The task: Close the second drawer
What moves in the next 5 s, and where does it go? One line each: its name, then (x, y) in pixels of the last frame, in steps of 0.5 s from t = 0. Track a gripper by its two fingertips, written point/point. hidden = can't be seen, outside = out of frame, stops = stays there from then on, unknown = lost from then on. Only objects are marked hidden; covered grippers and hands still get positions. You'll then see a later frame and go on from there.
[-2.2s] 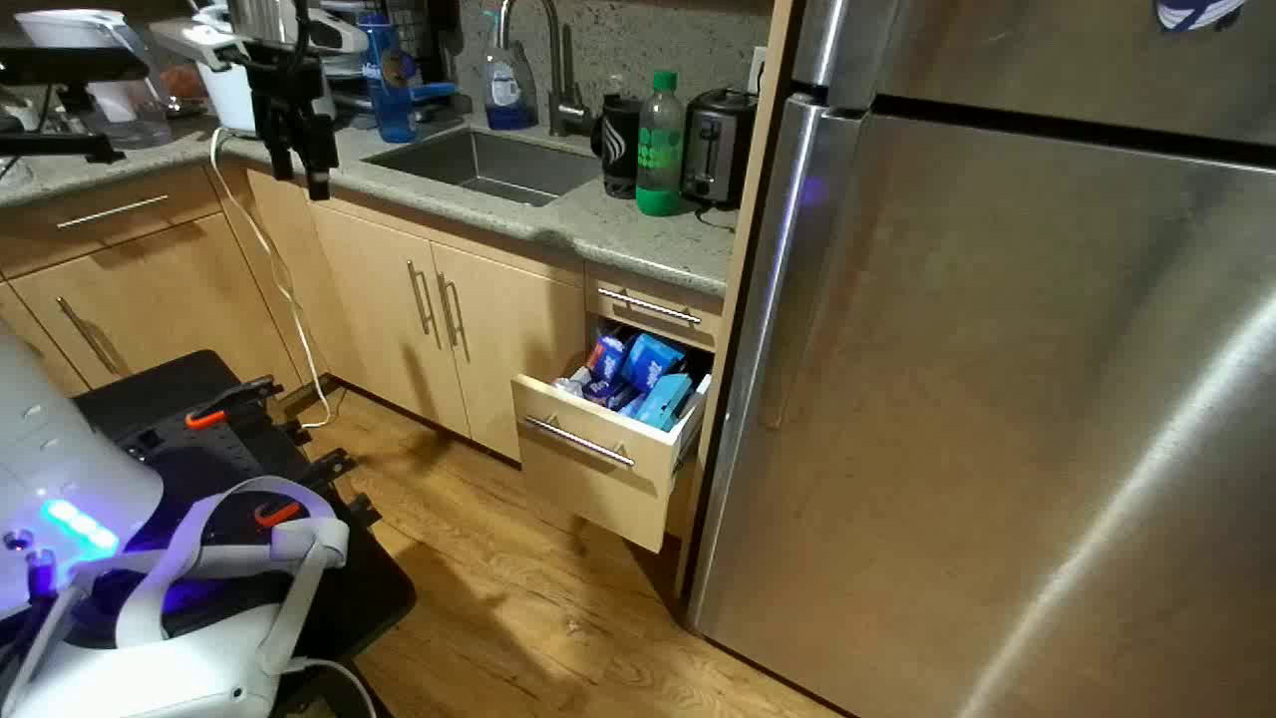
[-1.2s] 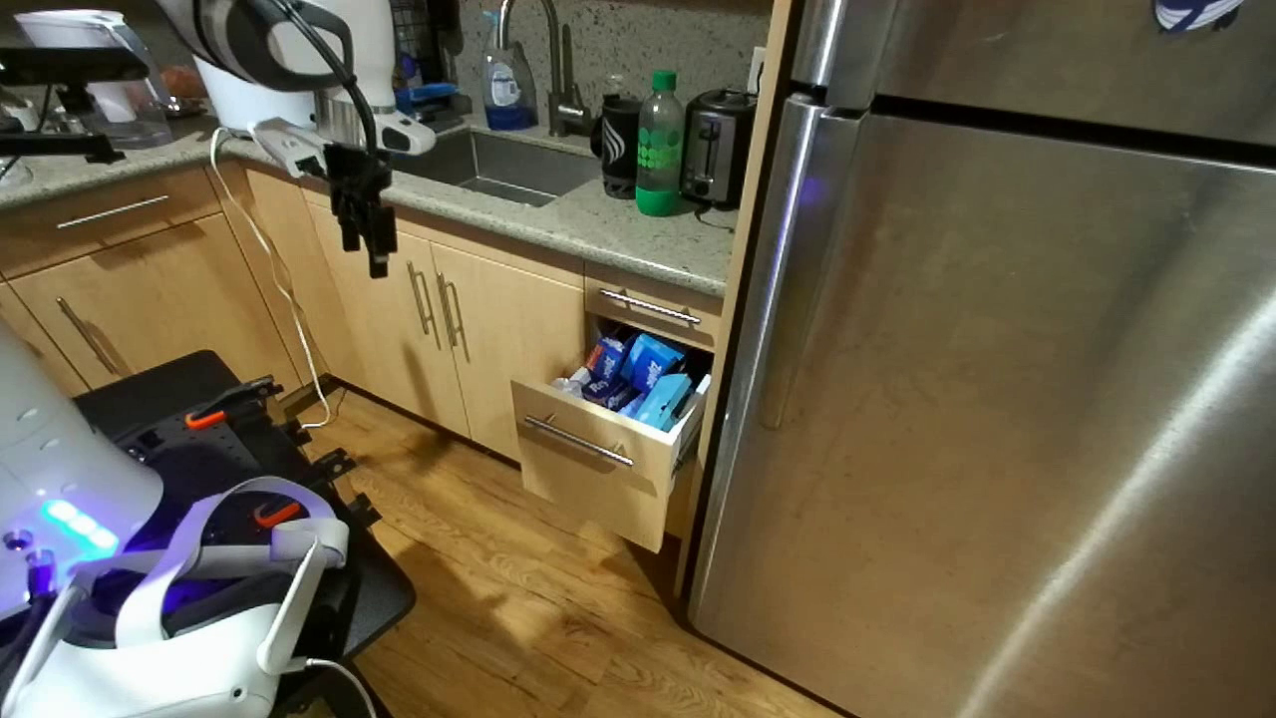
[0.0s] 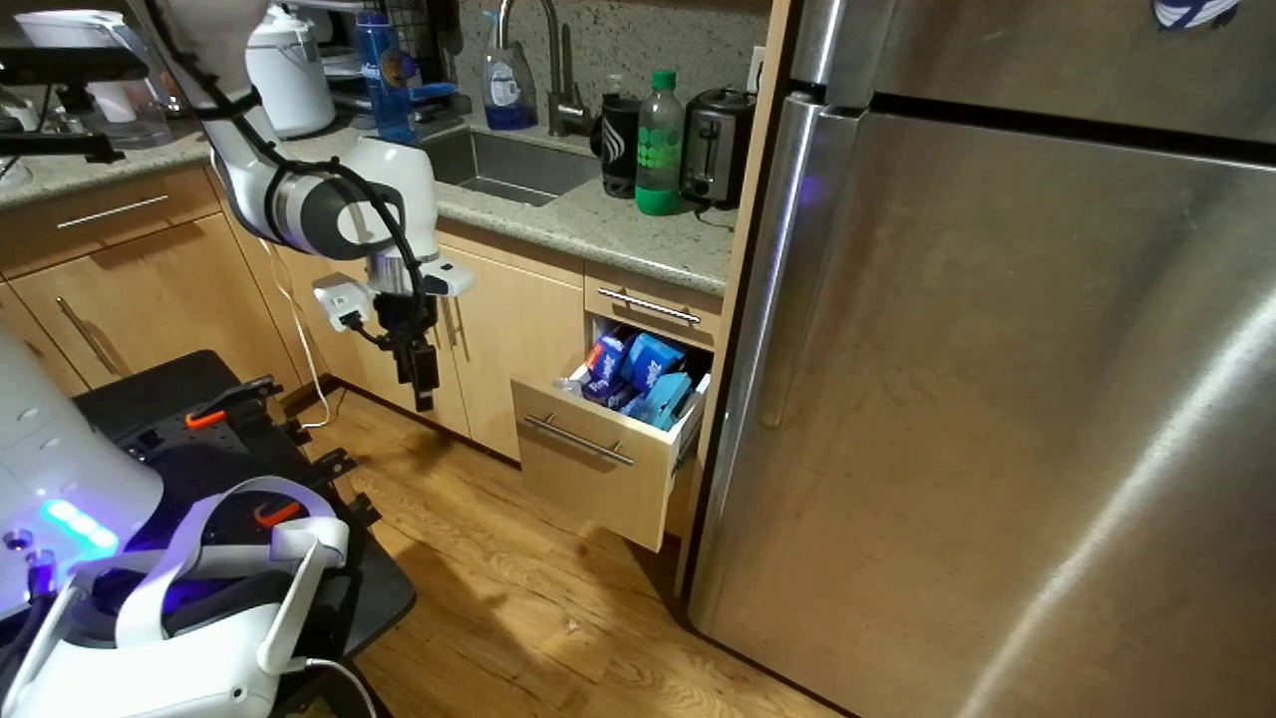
gripper: (427, 407)/(408, 382) (430, 405)/(410, 380) (455, 408)/(436, 384) (470, 428)/(456, 406) (475, 433)/(470, 426) (497, 433)/(496, 432) (510, 425)/(509, 425) (520, 419)/(520, 419) (526, 413)/(525, 413) (541, 403)/(540, 402) (551, 390)/(551, 390)

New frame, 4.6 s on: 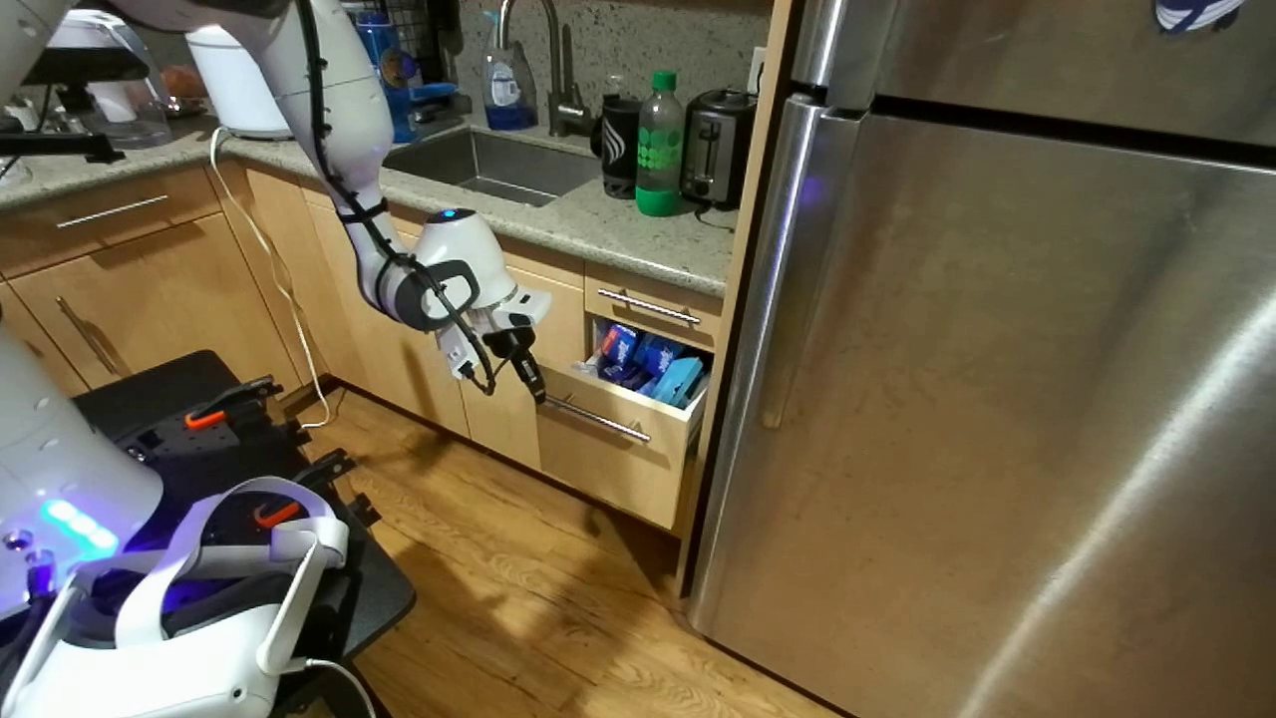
light wooden drawer with metal handle: (626, 413) (631, 407) (634, 403) (634, 403) (634, 403) (639, 398) (644, 392) (646, 390) (648, 387) stops
gripper: (543, 399)/(543, 399) (552, 389)/(552, 388) (567, 368)/(566, 368) (567, 366)/(567, 366) (568, 372)/(568, 371) (580, 366)/(580, 366) (590, 360)/(590, 360) (600, 357)/(600, 357) (607, 351)/(606, 351) (609, 348)/(609, 348) (617, 341)/(616, 341)

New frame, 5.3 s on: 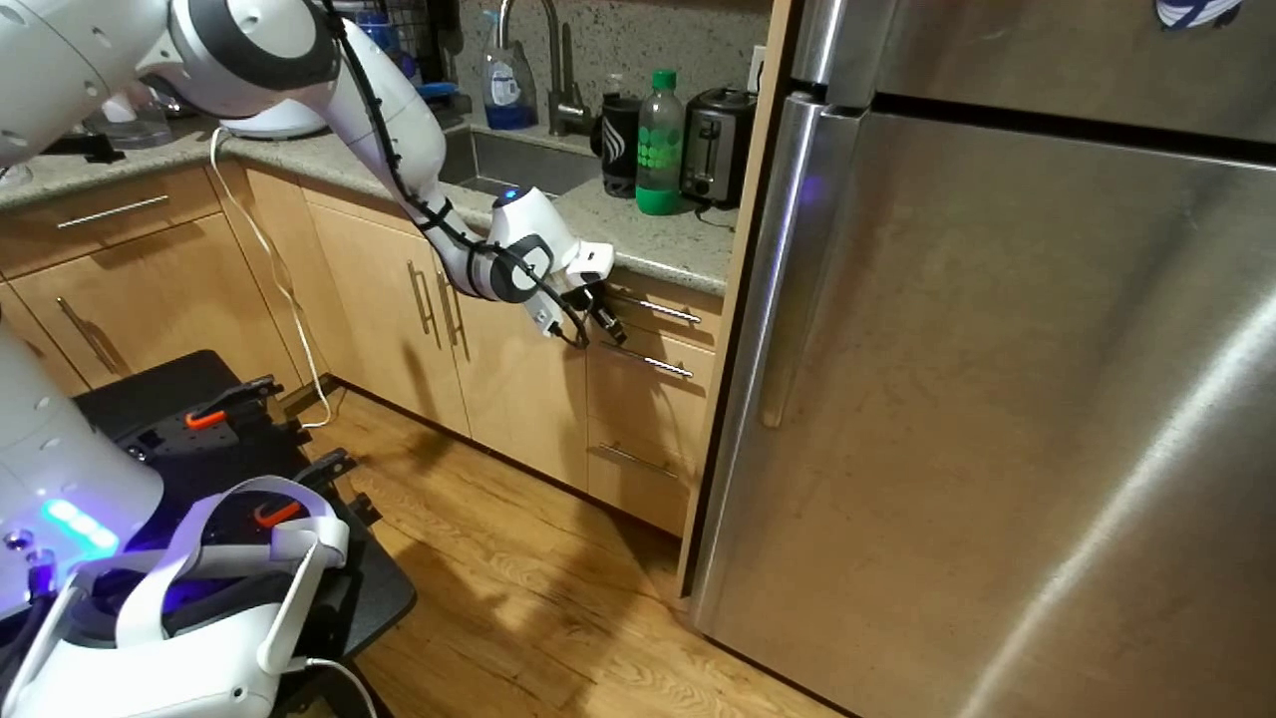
gripper: (622, 339)/(622, 338) (628, 336)/(628, 336) (629, 337)/(629, 337) (627, 347)/(626, 347) (611, 350)/(611, 350) (594, 335)/(593, 335) (557, 322)/(557, 322) (522, 336)/(522, 336) (525, 326)/(525, 326) (524, 323)/(524, 323) (489, 323)/(488, 323)

